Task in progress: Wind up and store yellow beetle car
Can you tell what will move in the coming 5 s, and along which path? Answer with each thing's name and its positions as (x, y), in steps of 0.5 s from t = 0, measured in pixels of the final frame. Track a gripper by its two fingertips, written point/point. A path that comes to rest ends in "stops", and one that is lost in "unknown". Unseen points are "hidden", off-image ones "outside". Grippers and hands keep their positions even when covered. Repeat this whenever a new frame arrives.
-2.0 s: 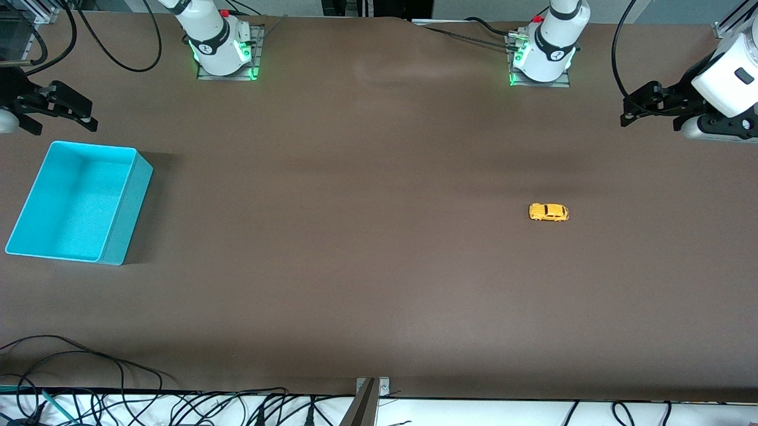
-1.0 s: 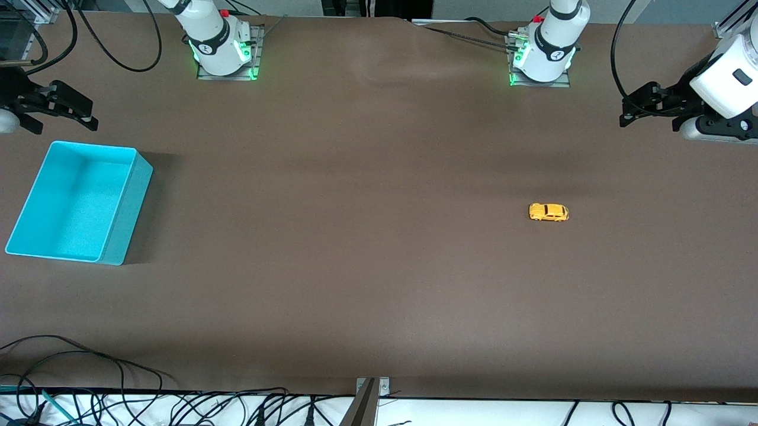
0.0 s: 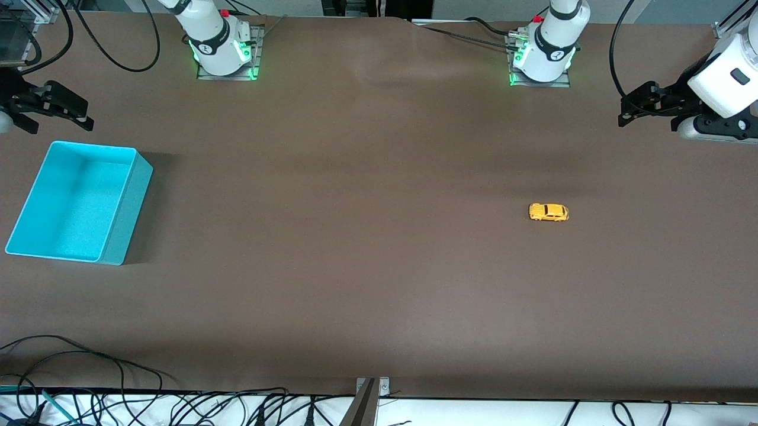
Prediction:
robot's left gripper: (622, 121)/(670, 125) (621, 121)/(669, 126) (621, 122)/(669, 126) (621, 122)/(669, 126) (620, 122)/(668, 126) (620, 122)/(668, 126) (612, 120)/(660, 126) (612, 120)/(660, 126) (612, 120)/(660, 126) (602, 133)/(647, 144) (585, 161)/(622, 182)

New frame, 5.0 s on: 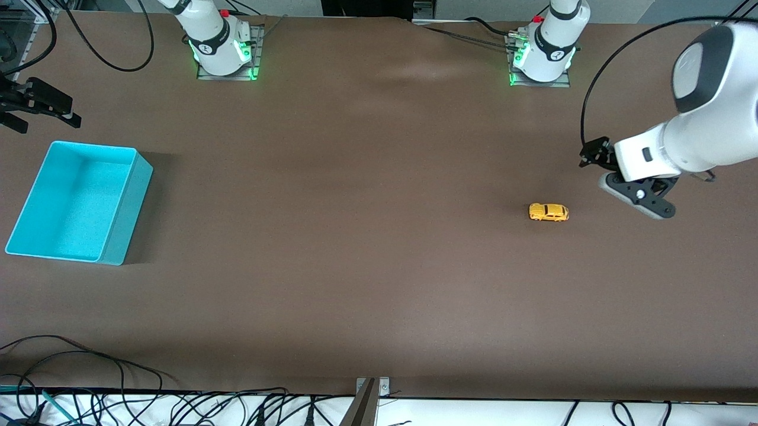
yellow beetle toy car: (548, 212) (548, 212) (548, 212) (548, 212) (548, 212) (548, 214) (551, 215) (564, 215) (587, 216) (609, 217) (614, 217)
robot's left gripper: (584, 163)/(620, 184) (566, 180)/(590, 207) (559, 184)/(573, 213) (555, 196)/(563, 226) (552, 201)/(557, 229) (551, 209)/(553, 223) (551, 209)/(553, 223) (566, 210)/(568, 224) (596, 210)/(598, 223) (612, 211)/(614, 224) (617, 211)/(620, 225)
robot's right gripper: (31, 131)/(80, 125) (32, 131)/(80, 125) (37, 134)/(84, 128) (36, 135)/(82, 129) (37, 136)/(83, 130) (38, 136)/(84, 129) (44, 132)/(90, 124) stops

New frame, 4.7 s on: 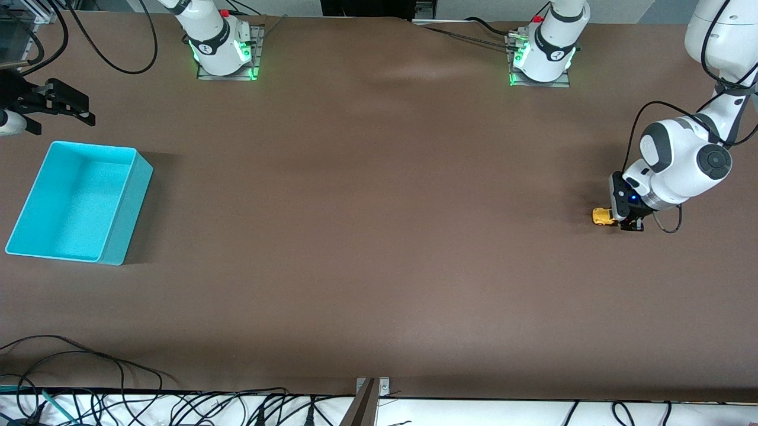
yellow beetle toy car: (612, 217) (615, 217) (613, 217) (578, 214) (455, 206) (324, 198) (223, 193) (171, 191) stops
robot's left gripper: (615, 211)/(617, 224) (619, 211)/(621, 225) (621, 211)/(623, 225) (634, 204)/(636, 234) (639, 204)/(639, 237) (639, 201)/(641, 237) (636, 197)/(637, 233) (632, 187)/(640, 225) (617, 147)/(646, 183) (602, 128)/(638, 160) (593, 125)/(632, 152)
robot's right gripper: (45, 132)/(94, 123) (45, 132)/(94, 123) (45, 132)/(94, 123) (45, 132)/(94, 123) (45, 132)/(94, 123) (45, 132)/(94, 123) (45, 132)/(94, 123) (45, 132)/(94, 123) (48, 135)/(96, 126) (78, 157)/(122, 149) (111, 152)/(149, 142)

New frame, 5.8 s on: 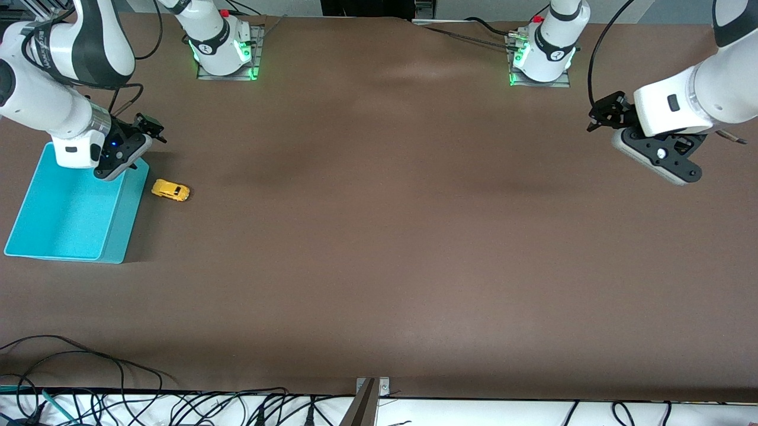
yellow beetle toy car: (171, 191) (171, 191) (171, 191) (171, 191) (171, 191) (171, 191) (169, 194) (165, 193) (151, 186) (127, 183) (97, 173)
robot's left gripper: (593, 127)/(633, 152) (600, 129)/(646, 136) (606, 130)/(652, 132) stops
robot's right gripper: (137, 167)/(163, 143) (141, 194)/(158, 164) (155, 206)/(167, 176) (156, 210)/(166, 182) (161, 209)/(171, 181) (165, 208)/(173, 182) (168, 204)/(172, 190) (163, 203)/(167, 189) (150, 196)/(152, 180) (126, 195)/(126, 179) (98, 184)/(95, 169)

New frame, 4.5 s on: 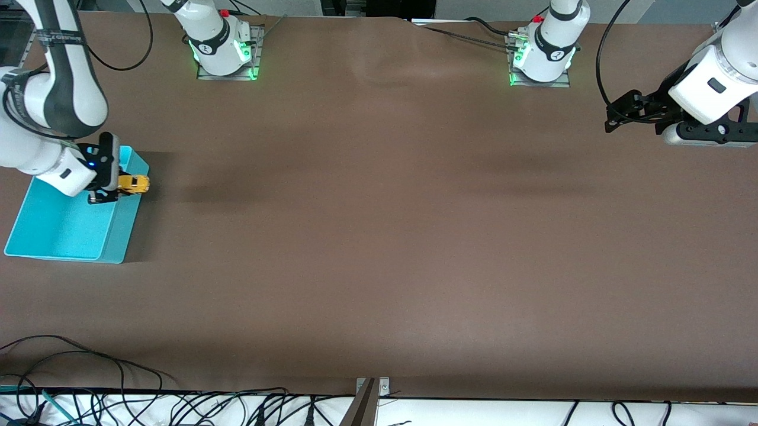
yellow beetle toy car: (129, 183) (97, 173) (84, 165) (89, 174) (89, 179) (90, 184) stops
robot's right gripper: (128, 195)/(128, 179) (99, 185)/(96, 170) (87, 176)/(83, 163) (93, 185)/(88, 172) (95, 193)/(90, 181) (95, 198)/(88, 176) (77, 200)/(71, 172) (66, 202)/(65, 170) (65, 200)/(75, 164) (77, 180)/(103, 146) (92, 165)/(134, 144)

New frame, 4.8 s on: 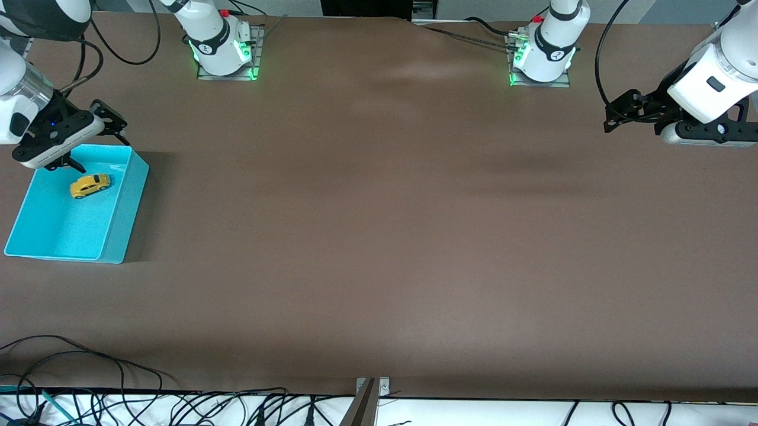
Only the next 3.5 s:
robot's right gripper: (87, 170)/(127, 145) (94, 157)/(140, 141) (93, 154)/(139, 144) (94, 144)/(140, 135) (95, 144)/(141, 134) (89, 143)/(135, 135) (78, 141)/(126, 136) (78, 141)/(126, 136)

